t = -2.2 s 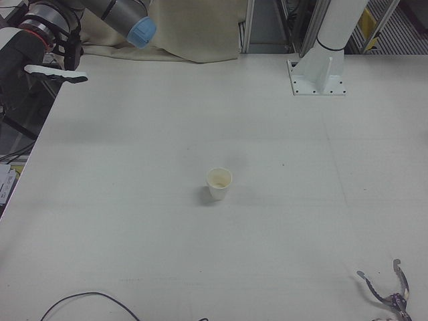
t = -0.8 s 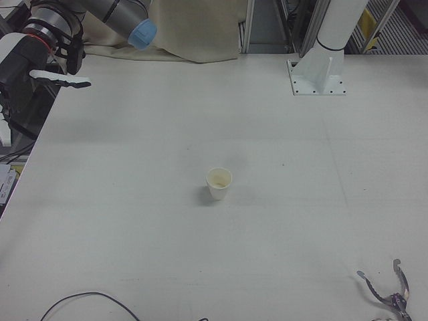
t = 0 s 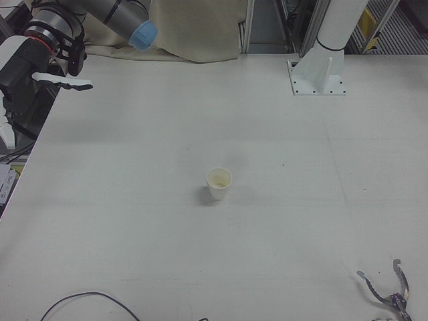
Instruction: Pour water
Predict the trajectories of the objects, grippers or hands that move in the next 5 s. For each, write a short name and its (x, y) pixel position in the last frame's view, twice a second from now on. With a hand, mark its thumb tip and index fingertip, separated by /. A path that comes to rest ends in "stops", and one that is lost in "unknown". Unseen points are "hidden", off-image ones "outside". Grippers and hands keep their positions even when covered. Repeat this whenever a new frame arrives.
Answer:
left robot hand: (92, 86)/(11, 148) (94, 87)/(16, 151) (96, 89)/(18, 153) (97, 90)/(21, 156) (98, 92)/(23, 158) (97, 95)/(23, 159) (96, 98)/(22, 160) (95, 98)/(20, 160) (102, 110)/(27, 174) (110, 120)/(35, 185) (113, 122)/(39, 188)

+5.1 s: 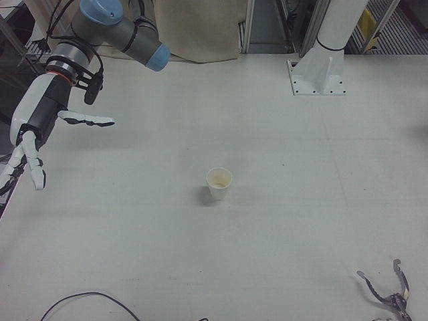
left robot hand: (114, 122)/(40, 189) (119, 124)/(47, 191) (124, 125)/(53, 194) (126, 128)/(53, 195) (120, 136)/(40, 196) (138, 143)/(75, 205) (157, 150)/(111, 214) (173, 156)/(133, 220) (188, 155)/(148, 217) (205, 148)/(170, 205) (223, 140)/(192, 194)

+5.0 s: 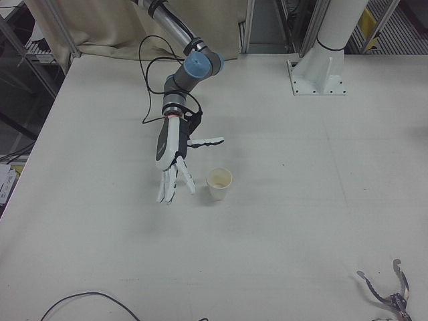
left robot hand: (223, 140)/(193, 193) (224, 143)/(195, 196) (225, 147)/(197, 199) (226, 150)/(200, 202) (230, 152)/(203, 206) (232, 155)/(206, 206) (233, 157)/(209, 207) (235, 159)/(214, 206) (238, 162)/(221, 202) (240, 165)/(228, 197) (242, 169)/(229, 192)

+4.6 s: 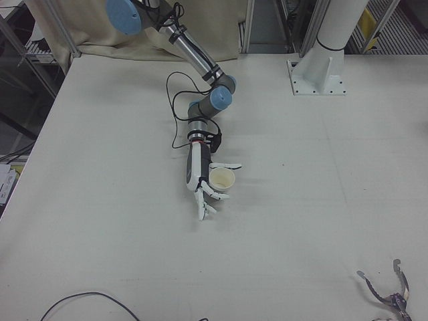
white paper cup: (221, 183) (223, 180) (221, 179) (216, 179) (207, 179) (244, 150) (282, 120) (313, 103) (328, 116) (296, 140) (246, 168)
beige mug: hidden hidden hidden hidden (416, 147) (390, 141) (364, 134) (345, 129) (344, 129) hidden hidden
left robot hand: (241, 166)/(229, 197) (242, 170)/(228, 191) (240, 172)/(225, 189) (235, 174)/(219, 191) (229, 176)/(211, 193) (260, 144)/(253, 164) (291, 111)/(297, 135) (317, 93)/(331, 119) (332, 107)/(345, 133) (302, 131)/(308, 157) (257, 158)/(253, 184)
right robot hand: outside outside outside outside (401, 138)/(409, 156) (378, 131)/(380, 149) (353, 123)/(351, 141) (336, 118)/(330, 135) (335, 118)/(330, 135) outside outside

